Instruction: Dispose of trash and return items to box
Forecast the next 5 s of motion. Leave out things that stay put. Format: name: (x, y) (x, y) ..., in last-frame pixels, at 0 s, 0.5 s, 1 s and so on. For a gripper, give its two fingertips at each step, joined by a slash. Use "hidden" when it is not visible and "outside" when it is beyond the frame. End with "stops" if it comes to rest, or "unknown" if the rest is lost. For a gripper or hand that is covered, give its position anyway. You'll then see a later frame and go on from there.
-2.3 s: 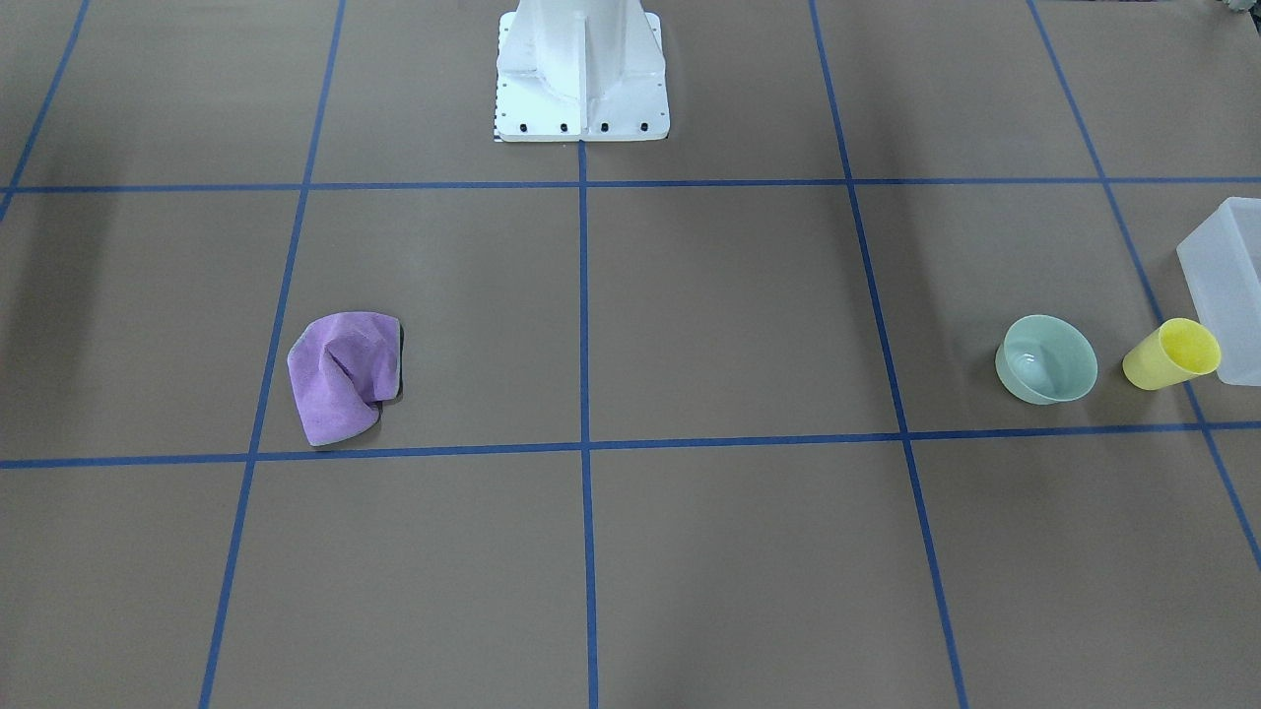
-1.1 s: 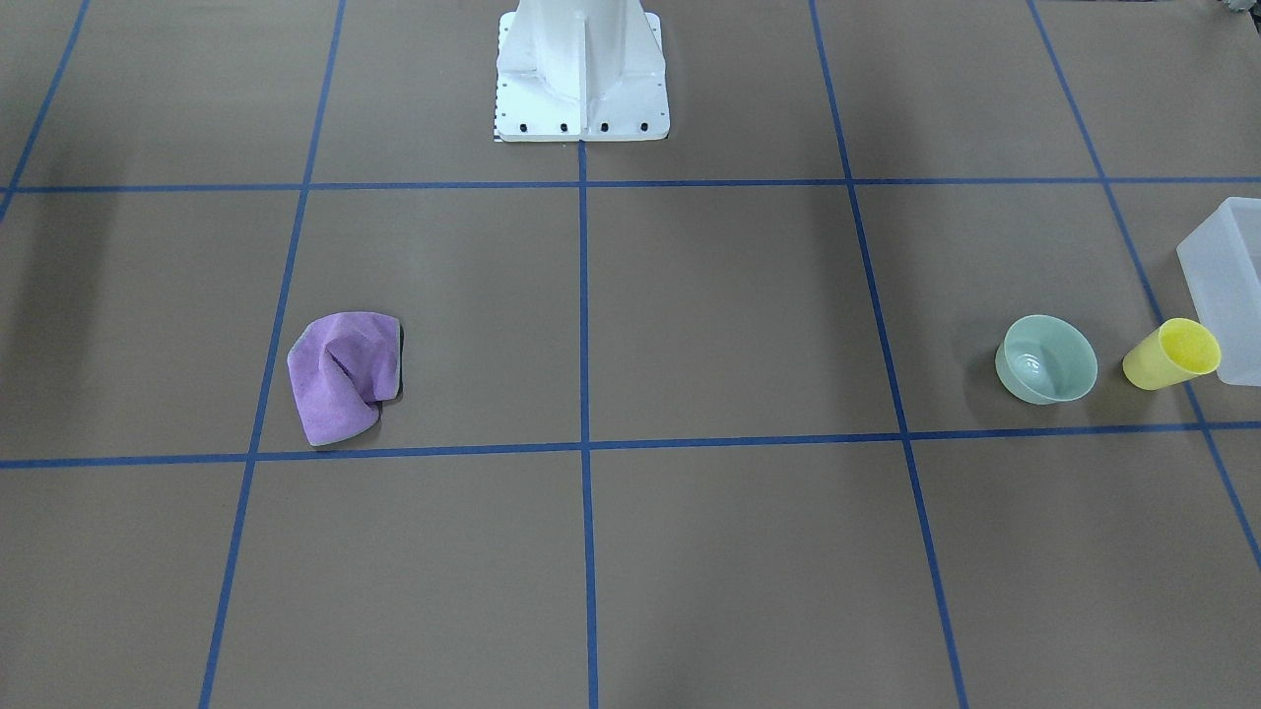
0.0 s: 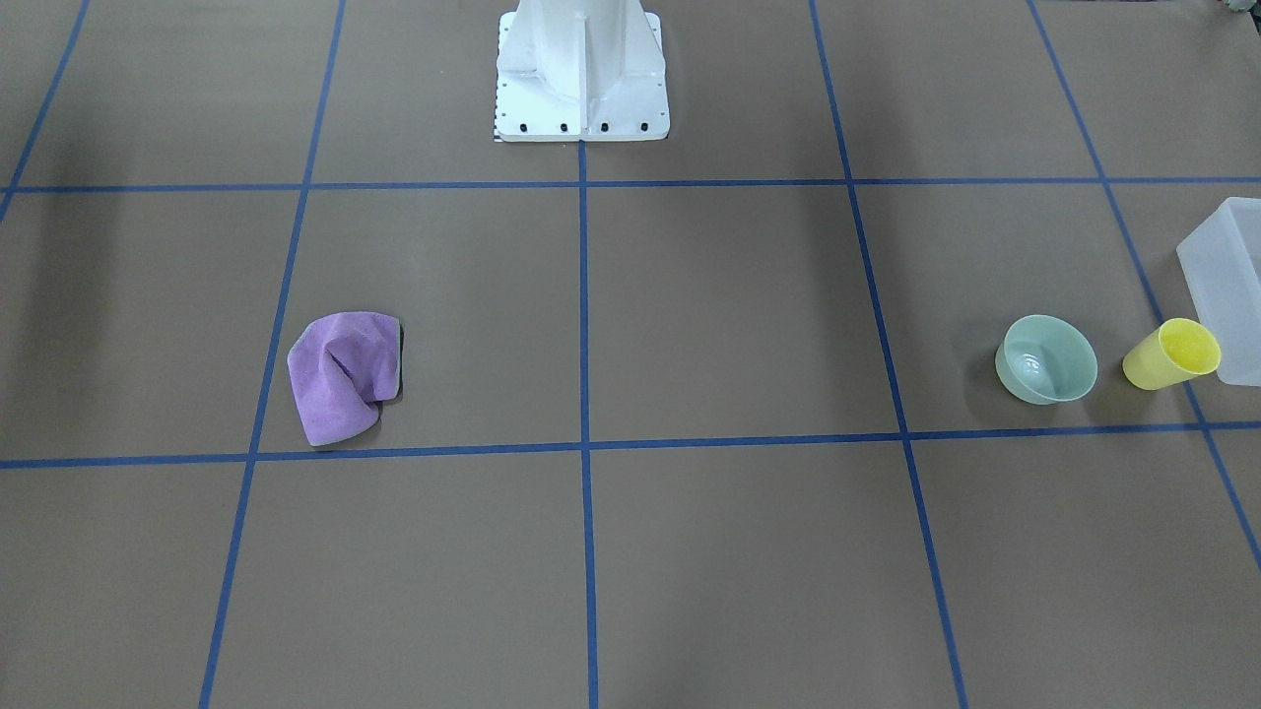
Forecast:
yellow cup: (1170, 354) (1170, 354) (1170, 354) (1170, 354) (1170, 354) (1169, 354) (1162, 352) (1185, 329) (1241, 281) hidden hidden
right gripper: outside outside outside outside outside (1143, 347)/(1190, 358) (1143, 339)/(1167, 343) (1143, 335)/(1155, 335) outside outside outside

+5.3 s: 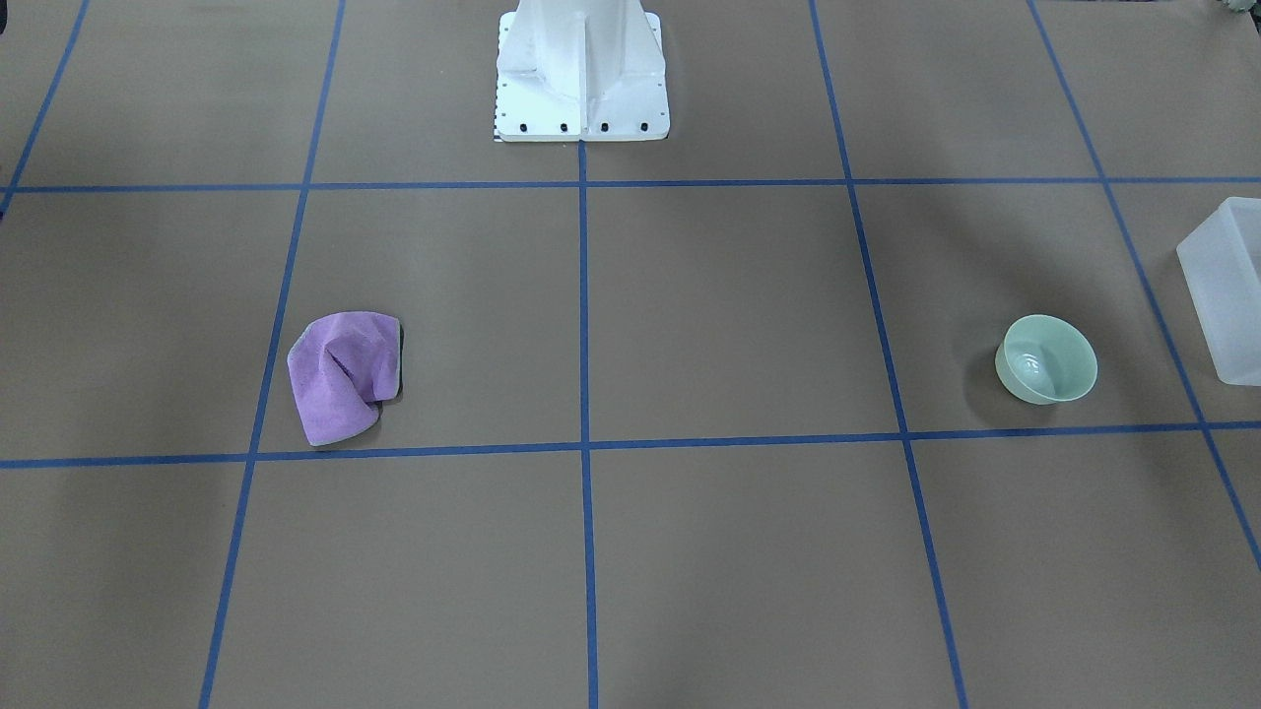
pale green bowl: (1046, 360) (1046, 360) (1046, 360) (1046, 360) (1046, 360) (1046, 360) (1046, 360) (1046, 360) (1048, 360) (1079, 347) (1110, 334)
right gripper: outside outside outside outside outside outside outside outside (1056, 366)/(1118, 374) (1100, 355)/(1140, 360) (1144, 345)/(1161, 346)

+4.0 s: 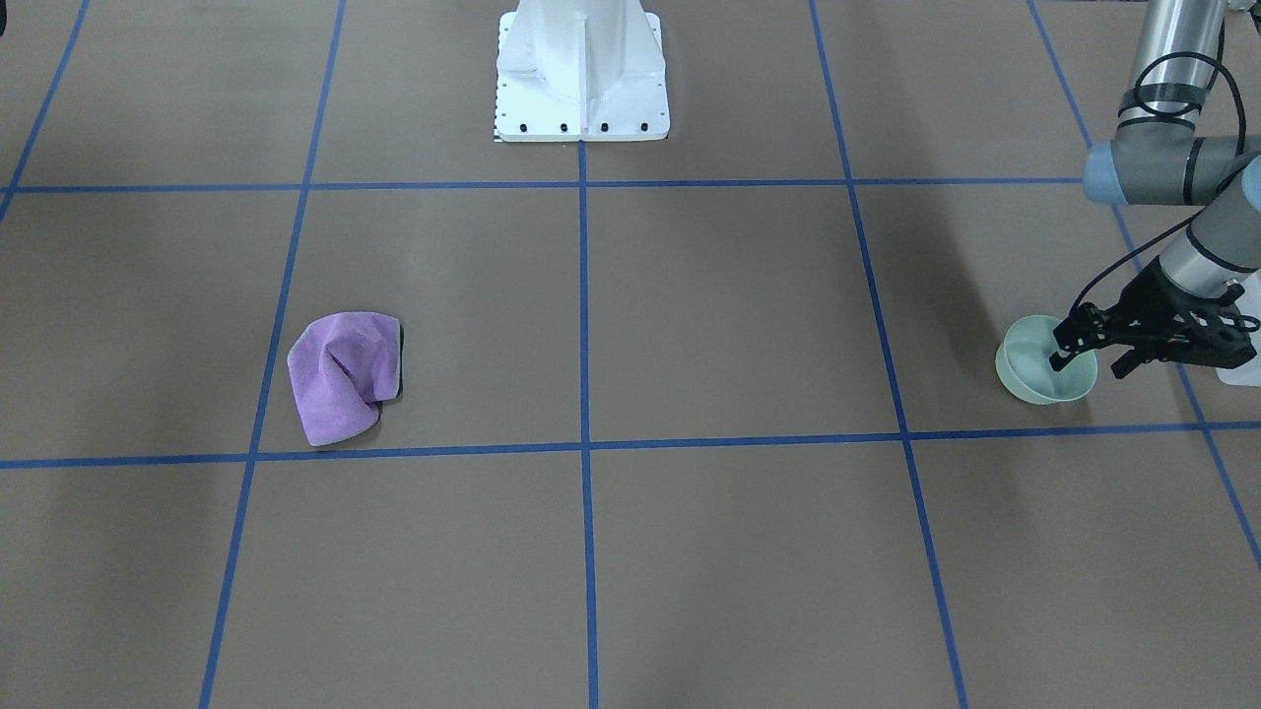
pale green bowl: (1046, 360) (1077, 347) (1109, 334) (1224, 311) hidden hidden hidden hidden hidden hidden hidden
right gripper: (1054, 366)/(1117, 374) (1098, 356)/(1139, 360) (1142, 346)/(1160, 346) (1253, 327)/(1259, 329) outside outside outside outside outside outside outside

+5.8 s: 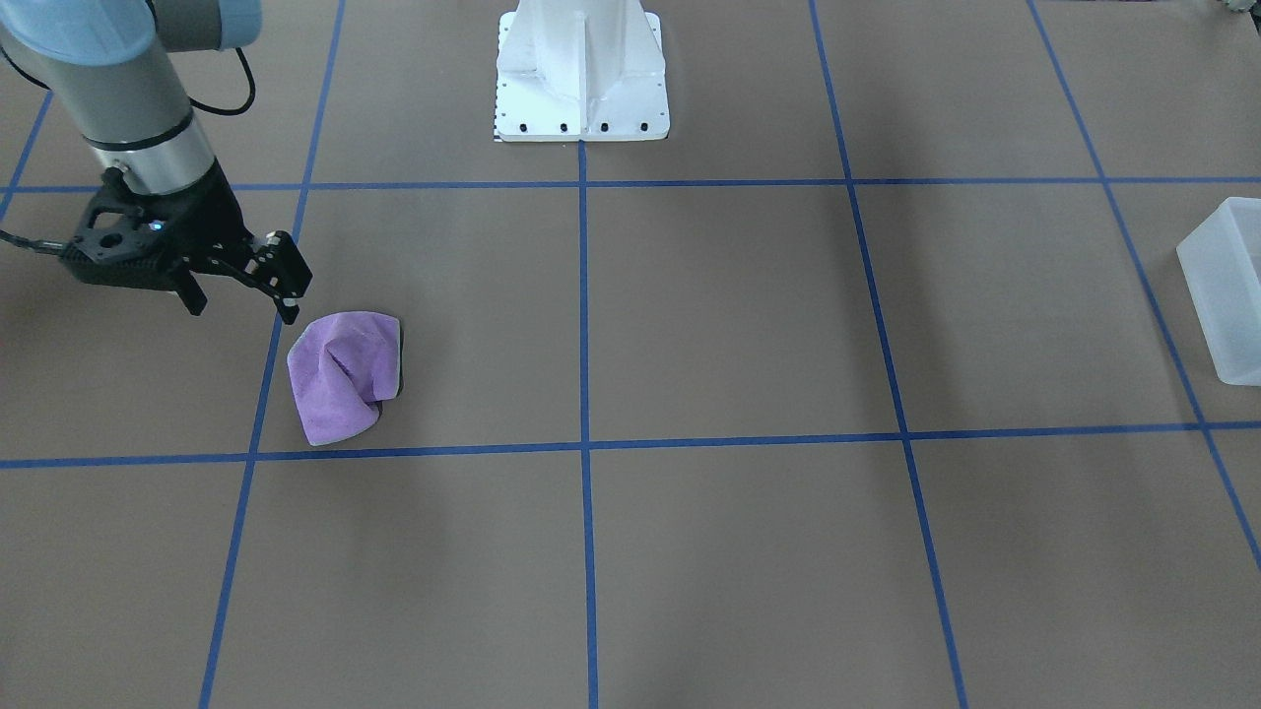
purple cloth: (343, 374) (343, 374) (344, 374) (346, 374) (346, 344) (202, 316) hidden hidden hidden hidden hidden
left gripper: (197, 311)/(290, 319) (258, 339)/(330, 347) (296, 357)/(340, 362) (317, 367)/(329, 368) (300, 317)/(310, 319) (142, 294)/(154, 294) outside outside outside outside outside

